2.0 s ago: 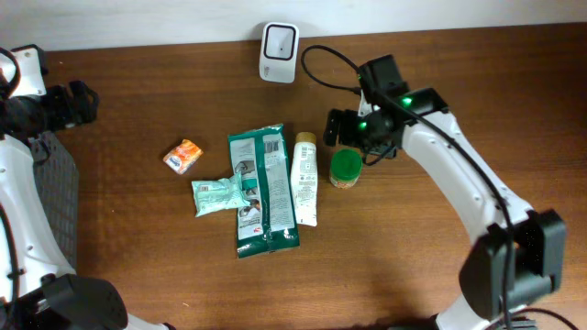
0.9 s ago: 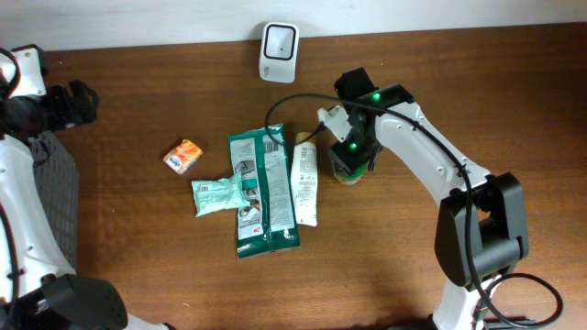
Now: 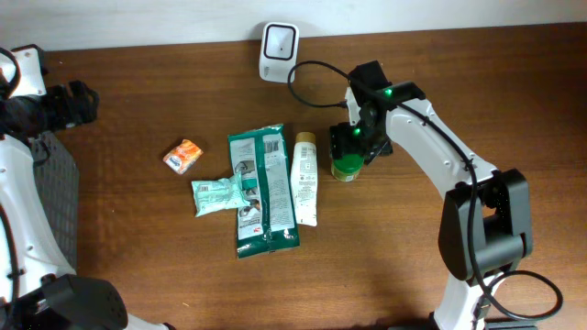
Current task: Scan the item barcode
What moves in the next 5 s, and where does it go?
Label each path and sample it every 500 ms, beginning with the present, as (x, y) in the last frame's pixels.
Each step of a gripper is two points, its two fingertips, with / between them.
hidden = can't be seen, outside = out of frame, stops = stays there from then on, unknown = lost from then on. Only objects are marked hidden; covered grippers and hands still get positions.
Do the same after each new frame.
jar with green lid: (347, 162) (347, 162) (344, 156) (344, 156) (334, 153) (302, 135) (277, 101) (273, 52) (273, 17) (281, 15) (364, 85)
robot's right gripper: (331, 153)/(364, 151) (333, 157)/(361, 164) (330, 141)/(358, 159) (326, 146)/(359, 143) (331, 155)/(355, 157) (305, 123)/(314, 142) (280, 108)/(287, 128) (278, 79)/(297, 76) (265, 14)/(285, 10) (273, 26)/(293, 21) (362, 96)/(385, 94)

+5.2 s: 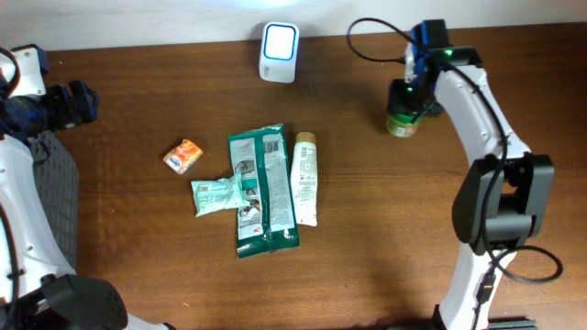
jar with green lid: (404, 119) (434, 130) (434, 130) (431, 128) hidden (431, 128) (431, 128) (431, 128) hidden (431, 128) (431, 128)
white tube with gold cap: (305, 180) (305, 180) (305, 180) (305, 180) (305, 180) (306, 179) (311, 175) (317, 170) stops
robot's right gripper: (393, 109)/(415, 110) (422, 122)/(444, 126) (412, 112)/(451, 123) (317, 137)/(351, 138) (315, 147)/(349, 150) (292, 170)/(325, 172) (314, 160)/(315, 160) (314, 169)/(339, 165) (324, 173)/(353, 169) (323, 173)/(353, 168) (316, 179)/(345, 176)

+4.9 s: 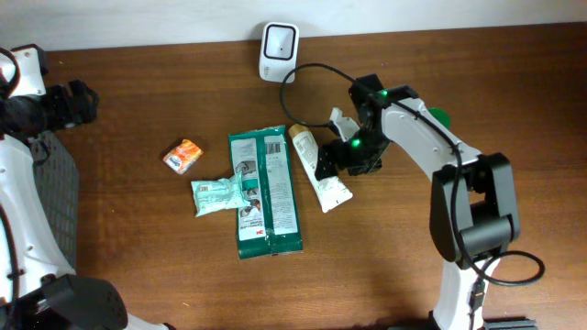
white tube with gold cap: (319, 169) (321, 169) (319, 168) (304, 127) (279, 34) (284, 22) (297, 31) (363, 125) (390, 151) (404, 154) (410, 156)
robot's left gripper: (38, 110)/(90, 97) (38, 110)/(90, 97) (38, 110)/(90, 97) (38, 110)/(90, 97) (37, 110)/(90, 97) (38, 110)/(90, 97) (38, 110)/(90, 97) (37, 110)/(90, 97) (38, 110)/(90, 97) (37, 109)/(90, 97) (94, 89)/(120, 85)
robot's right gripper: (317, 177)/(346, 173) (315, 186)/(340, 183) (323, 188)/(324, 188) (306, 150)/(306, 150) (295, 76)/(295, 76) (313, 51)/(313, 51) (315, 72)/(315, 72) (374, 153)/(374, 153) (394, 173)/(407, 175) (312, 158)/(329, 157) (296, 176)/(308, 176)

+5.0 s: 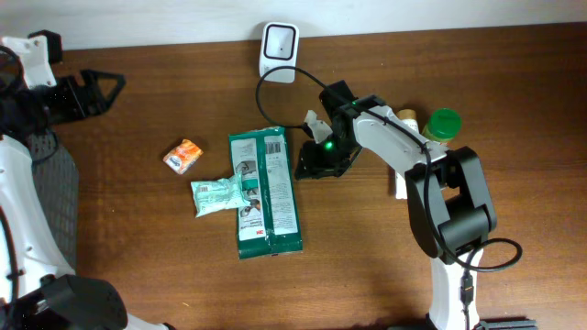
large green and white packet: (265, 192) (265, 192) (267, 192) (272, 190) (293, 172) (317, 135) (321, 104) (325, 74) (332, 52) (363, 81) (390, 165)
robot's left gripper: (85, 87)/(120, 81) (240, 156)/(240, 156) (245, 175)/(245, 175) (244, 176)/(244, 176) (165, 134)/(195, 126) (134, 138)/(179, 126) stops
robot's right gripper: (296, 177)/(308, 176) (296, 177)/(308, 176) (286, 195)/(300, 196) (275, 197)/(275, 197) (298, 180)/(298, 180) (320, 154)/(321, 154) (323, 84)/(323, 84) (330, 46)/(330, 46) (330, 47)/(330, 47) (363, 94)/(363, 94) (411, 165)/(434, 170)

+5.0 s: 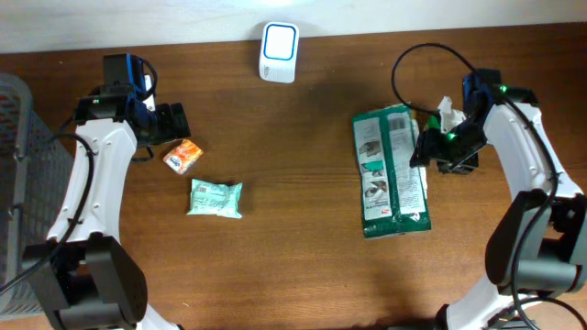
large green and white packet: (392, 171) (371, 176) stops
mint green wipes pack: (216, 198) (222, 197) (239, 195) (255, 189) (268, 169) (282, 148) (312, 88) (286, 3) (289, 14) (339, 66) (436, 155)
robot's right gripper: (412, 164)/(435, 169) (269, 168)/(289, 166) (223, 202)/(237, 199) (270, 184)/(270, 184) (260, 188)/(277, 187) (293, 146)/(293, 146) (327, 81)/(328, 81) outside (290, 11)/(290, 11) (366, 67)/(366, 67) (436, 148)/(445, 151)

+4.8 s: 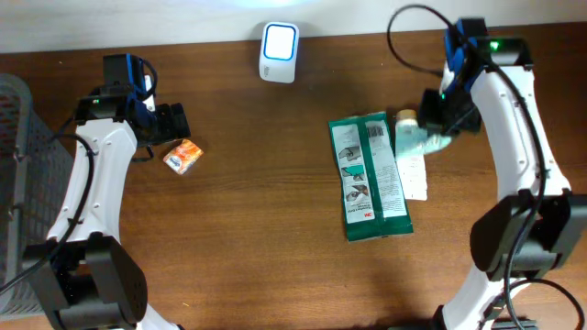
mint green wipes pack: (422, 139) (458, 179) stops
small orange packet: (183, 156) (183, 156) (183, 156) (183, 156) (183, 156) (219, 174) (233, 182) (233, 182) (232, 182) stops
robot's left gripper: (133, 138)/(179, 126) (133, 138)/(179, 126) (133, 134)/(178, 122) (139, 104)/(139, 104) (157, 143)/(157, 143) (244, 165)/(244, 165) (161, 131)/(196, 124) (115, 132)/(156, 123) stops
robot's right gripper: (432, 133)/(432, 134) (408, 133)/(425, 138) (262, 122)/(281, 120) (280, 123)/(297, 123) (283, 123)/(301, 124) (285, 124)/(302, 125) (243, 160)/(259, 154) (236, 162)/(252, 158) (237, 181)/(250, 178) (240, 191)/(240, 191) (230, 188)/(241, 184)

